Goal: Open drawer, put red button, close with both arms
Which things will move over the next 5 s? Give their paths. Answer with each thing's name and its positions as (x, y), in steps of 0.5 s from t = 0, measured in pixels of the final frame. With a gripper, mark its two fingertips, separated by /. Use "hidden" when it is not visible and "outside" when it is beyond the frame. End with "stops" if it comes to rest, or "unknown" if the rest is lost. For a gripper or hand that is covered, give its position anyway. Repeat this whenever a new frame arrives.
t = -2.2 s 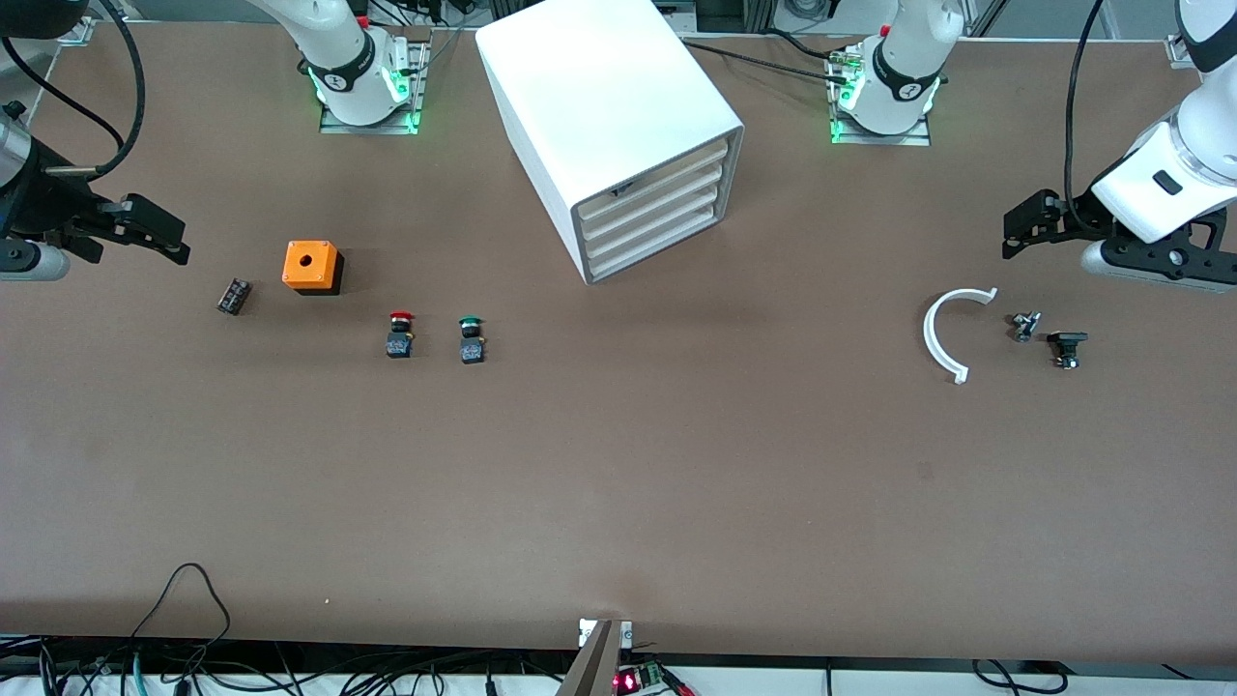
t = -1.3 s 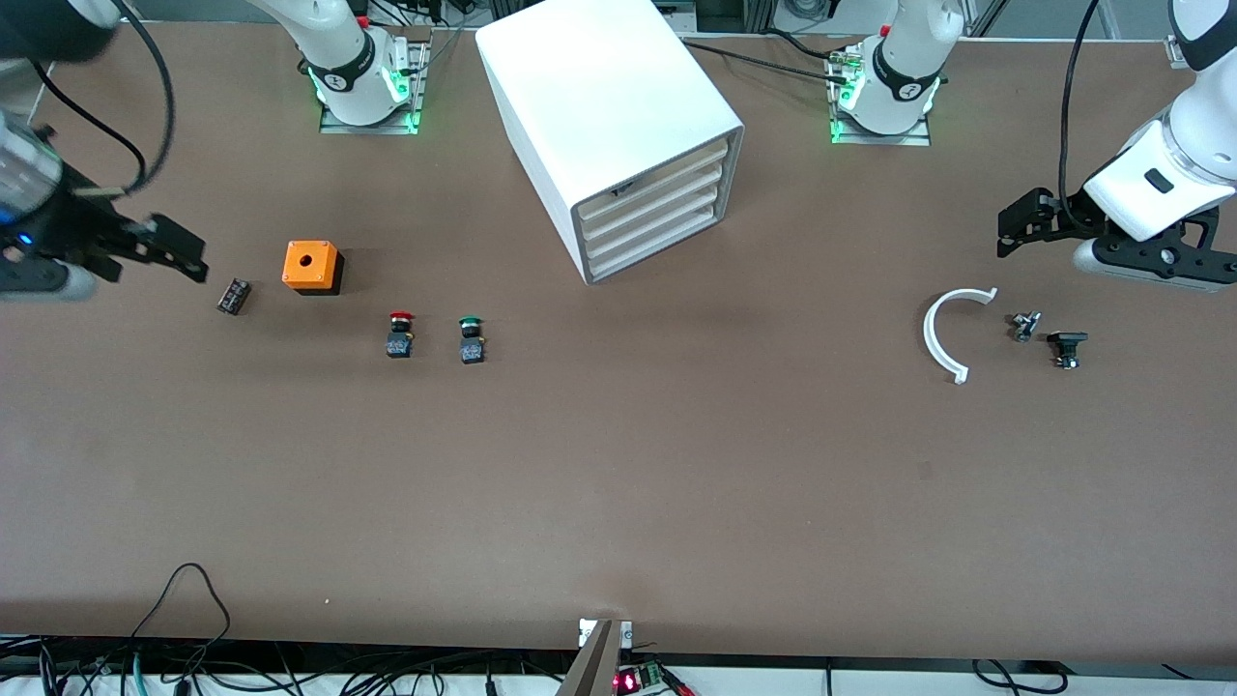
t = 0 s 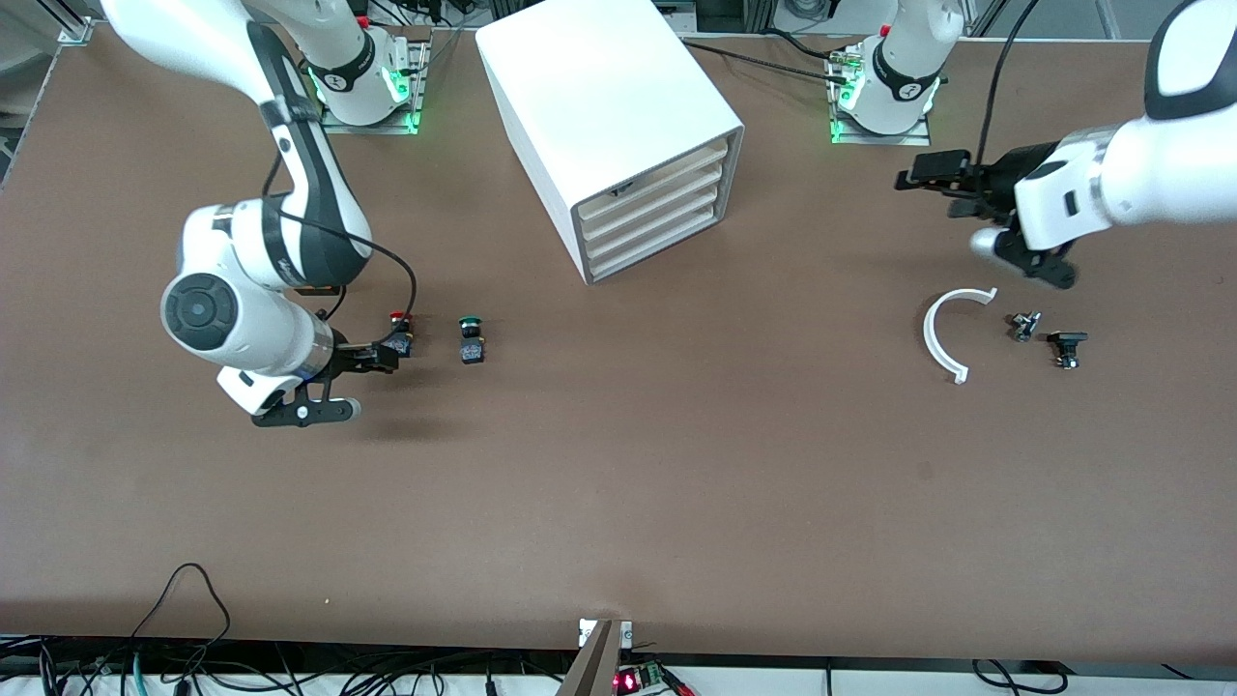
red push button: (400, 334) (400, 334) (400, 334) (398, 337) (393, 342) (389, 348) (380, 357) (400, 351) (468, 332) (548, 311) (629, 290)
white drawer: (630, 157) (630, 157) (630, 157) (630, 157) (630, 157) (630, 157) (633, 164) (641, 180) (653, 201) (665, 221) (677, 242)
robot's left gripper: (896, 183)/(943, 210) (820, 232)/(830, 270) (742, 226)/(743, 261) (725, 208)/(724, 230) (712, 195)/(711, 217) (685, 182)/(687, 200) (679, 184)/(679, 190) (687, 206)/(687, 211) (720, 260)/(720, 265) (731, 284)/(731, 290) (771, 280)/(773, 312)
robot's right gripper: (329, 371)/(386, 368) (355, 363)/(406, 360) (371, 351)/(420, 349) (388, 349)/(409, 348) (387, 358)/(409, 356) (376, 366)/(400, 364) (365, 375)/(390, 374) (373, 367)/(399, 370) (440, 343)/(465, 352) (513, 319)/(535, 333) (603, 293)/(619, 311)

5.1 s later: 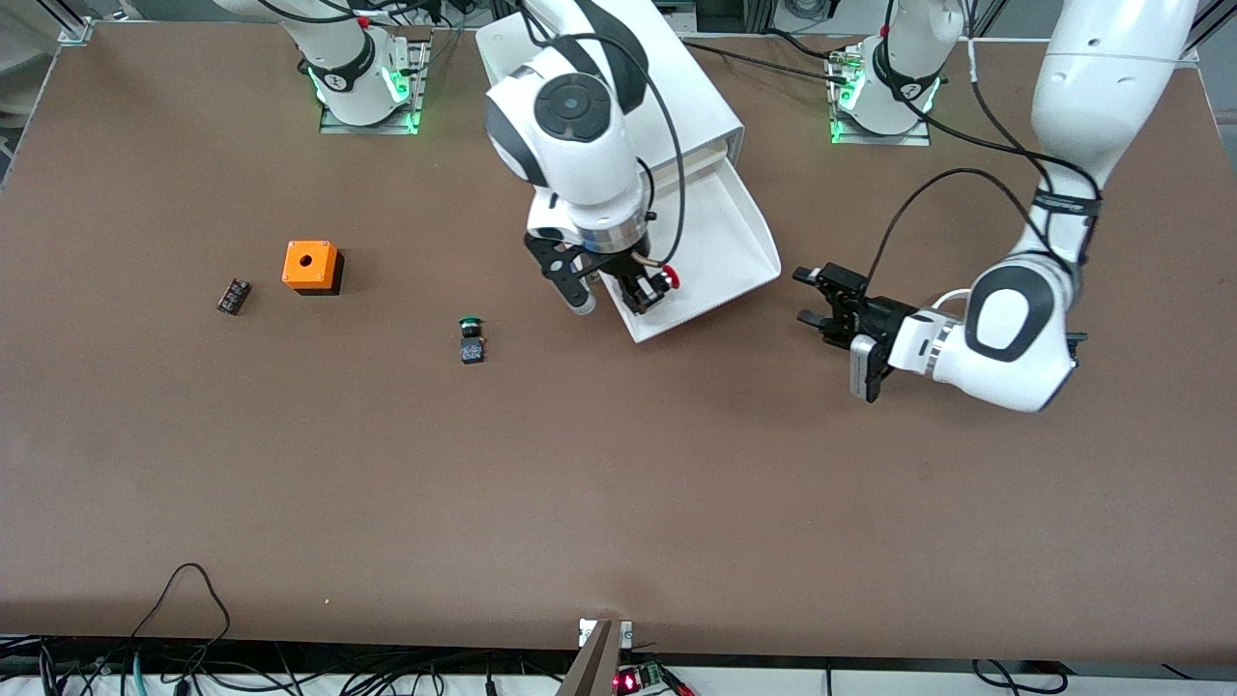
red push button: (651, 284) (669, 291) (687, 298) (690, 300) (690, 300) (690, 300) (690, 300) (683, 293) (668, 263) (655, 235) (643, 213)
white drawer: (680, 247) (680, 247) (680, 247) (680, 247) (680, 247) (680, 247) (680, 247) (673, 240) (659, 212) (645, 186) (634, 165)
robot's left gripper: (792, 275)/(796, 312) (828, 260)/(857, 291) (859, 270)/(917, 296) (884, 327)/(946, 350) (792, 356)/(852, 358) (720, 360)/(773, 349) (704, 340)/(755, 325) (688, 318)/(736, 299) (675, 289)/(723, 270) (664, 256)/(713, 238) (651, 234)/(699, 215)
robot's right gripper: (625, 290)/(640, 309) (667, 293)/(678, 312) (668, 280)/(691, 316) (619, 303)/(663, 339) (462, 365)/(524, 381) (314, 391)/(380, 388) (217, 353)/(287, 348) (165, 284)/(238, 278) (156, 273)/(229, 267) (145, 255)/(221, 254) (138, 247)/(215, 246)

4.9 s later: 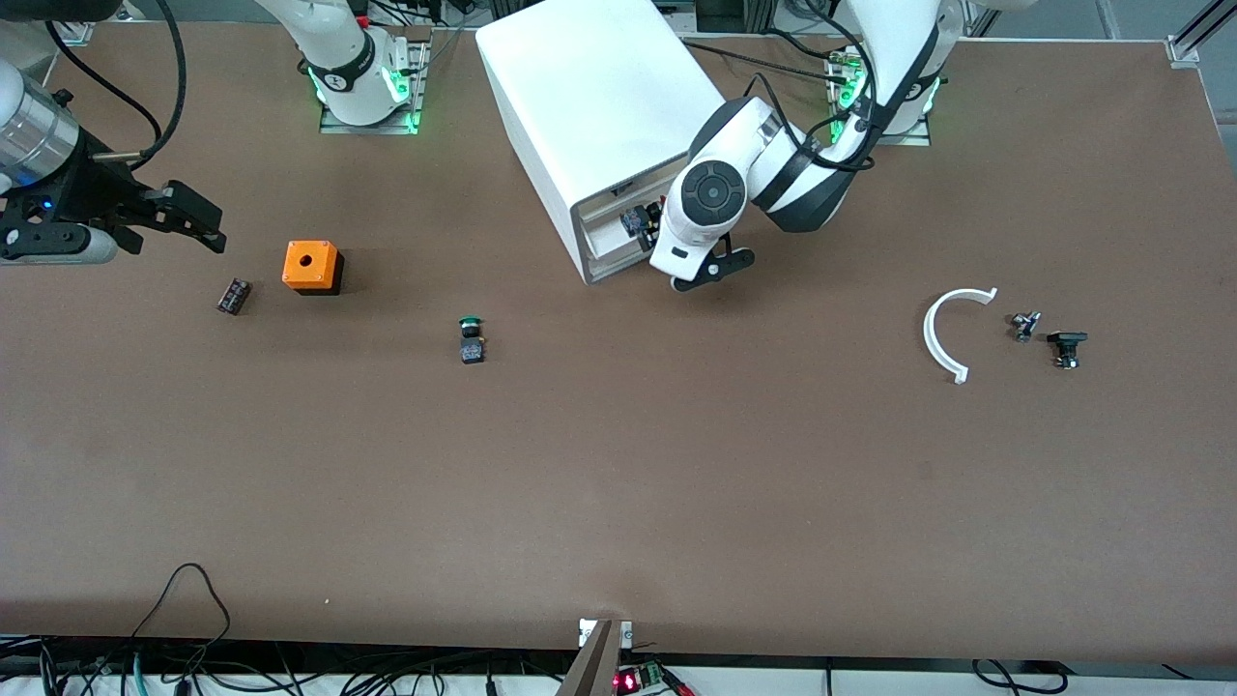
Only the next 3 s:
robot's left gripper: (656, 239)/(704, 220) (644, 225)/(692, 207) (647, 229)/(698, 210) (739, 267)/(802, 252) (838, 265)/(913, 267) (923, 269)/(1000, 282) (991, 300)/(1066, 316)
robot's right gripper: (143, 247)/(219, 247) (124, 247)/(202, 248) (119, 235)/(198, 236) (120, 239)/(198, 243) (122, 241)/(199, 245) stops

